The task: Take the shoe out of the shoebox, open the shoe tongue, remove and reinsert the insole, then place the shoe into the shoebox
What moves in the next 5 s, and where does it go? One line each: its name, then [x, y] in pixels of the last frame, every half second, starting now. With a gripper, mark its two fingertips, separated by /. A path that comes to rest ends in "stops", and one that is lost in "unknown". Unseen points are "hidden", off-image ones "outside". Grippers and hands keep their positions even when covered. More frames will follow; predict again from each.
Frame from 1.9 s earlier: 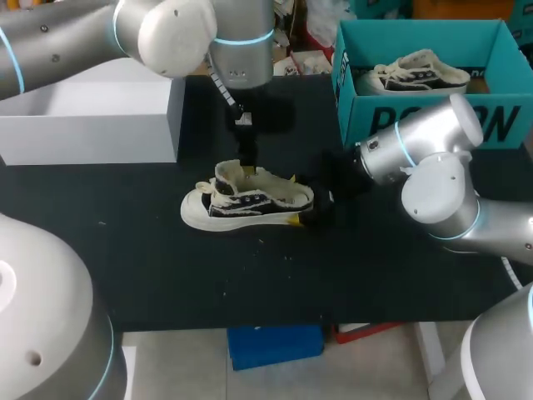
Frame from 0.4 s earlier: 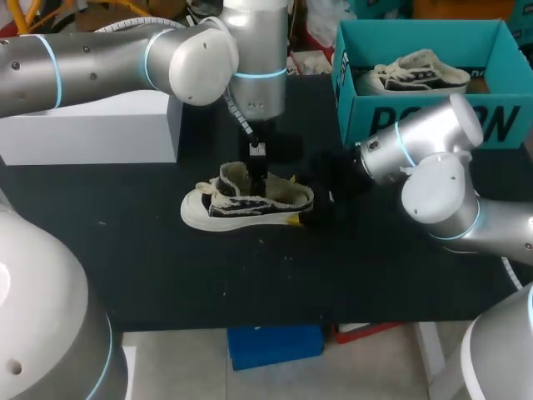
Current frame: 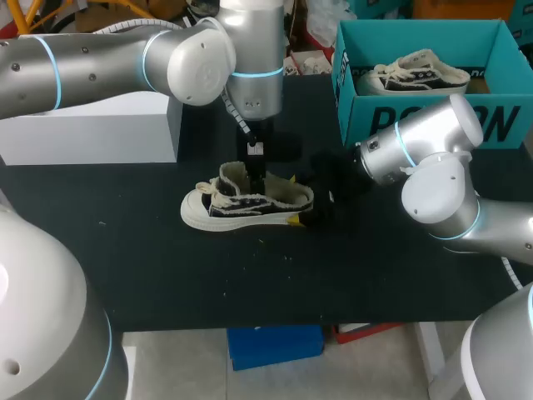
robot's left gripper: [260, 208]/[260, 208] [262, 212]/[262, 212] [263, 219]/[263, 219] [264, 218]/[264, 222] [261, 215]/[263, 224] [255, 212]/[257, 224] [253, 208]/[254, 221] [250, 204]/[251, 217] [251, 213]/[251, 213] [250, 210]/[250, 211] [247, 205]/[247, 205]

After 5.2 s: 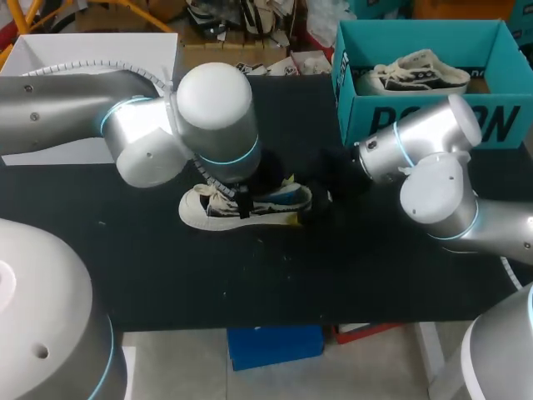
blue and white insole: [248, 202] [251, 202] [253, 202] [257, 201] [262, 199] [265, 197] [269, 194] [276, 172] [285, 138] [284, 137] [295, 129]
robot's left gripper: [247, 203]/[247, 204] [255, 203]/[255, 204] [266, 203]/[267, 212] [275, 195]/[276, 214] [288, 197]/[288, 210] [290, 204]/[290, 208] [294, 203]/[294, 207] [312, 163]/[312, 167] [294, 124]/[293, 128] [292, 118]/[292, 121] [299, 94]/[298, 96]

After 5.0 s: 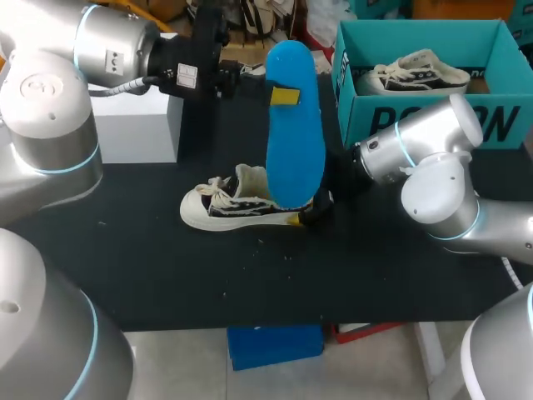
blue and white insole: [295, 129] [297, 110] [300, 90] [301, 84] stops
robot's left gripper: [299, 94]/[298, 96] [301, 85]/[300, 87] [303, 58]/[302, 60] [303, 50]/[302, 52] stops
robot's right gripper: [286, 221]/[284, 193] [286, 221]/[284, 193] [286, 221]/[284, 193] [286, 222]/[284, 194] [292, 213]/[288, 183] [291, 210]/[289, 179] [289, 213]/[288, 181] [285, 213]/[285, 182] [282, 211]/[282, 181] [280, 214]/[276, 182] [283, 216]/[278, 184]

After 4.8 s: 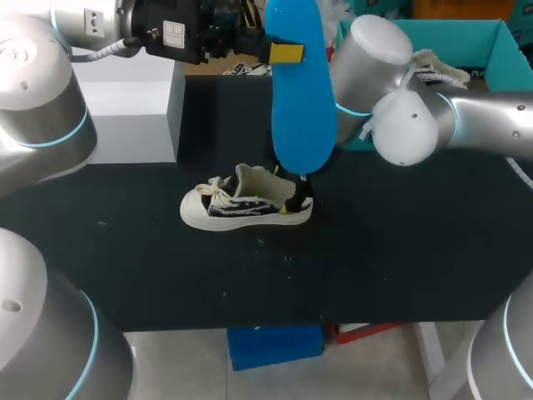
robot's right gripper: [281, 214]/[276, 182] [284, 216]/[280, 184] [287, 222]/[284, 189] [288, 225]/[286, 192] [290, 226]/[287, 193] [298, 212]/[292, 182] [289, 194]/[286, 166] [271, 193]/[269, 164] [263, 201]/[262, 172] [260, 195]/[259, 182] [260, 189]/[260, 188]

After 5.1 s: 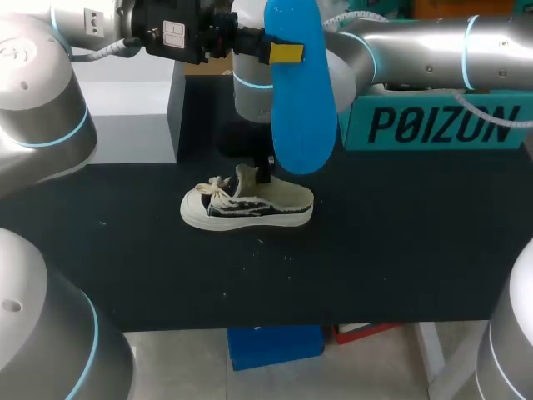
black and white canvas sneaker: [247, 201] [254, 189] [276, 163] [285, 156] [283, 158] [278, 168] [279, 182] [277, 193] stops
robot's right gripper: [260, 189]/[260, 188] [266, 173]/[266, 172] [290, 147]/[291, 146] [293, 147]/[294, 147] [293, 155]/[294, 155] [285, 164]/[286, 164] [283, 182]/[284, 182] [290, 197]/[291, 197] [276, 175]/[302, 180] [286, 154]/[321, 169] [293, 149]/[320, 171]

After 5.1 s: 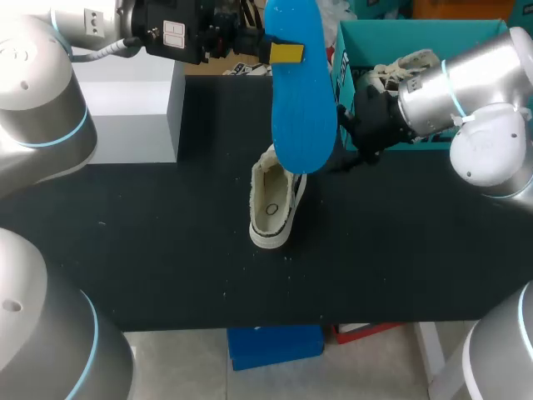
blue and white insole: [301, 83] [301, 83] [301, 83] [301, 87] [298, 92] [302, 134] [297, 191] [281, 240] [273, 249] [267, 248] [261, 248]
robot's left gripper: [303, 50]/[302, 52] [303, 50]/[302, 52] [303, 50]/[302, 52] [305, 52]/[304, 55] [302, 86]/[301, 92] [321, 127]/[319, 134] [298, 218]/[296, 223] [276, 263]/[275, 268] [271, 301]/[270, 304] [257, 288]/[256, 290] [262, 277]/[262, 280]
robot's right gripper: [296, 144]/[320, 168] [305, 132]/[318, 160] [309, 129]/[319, 156] stops

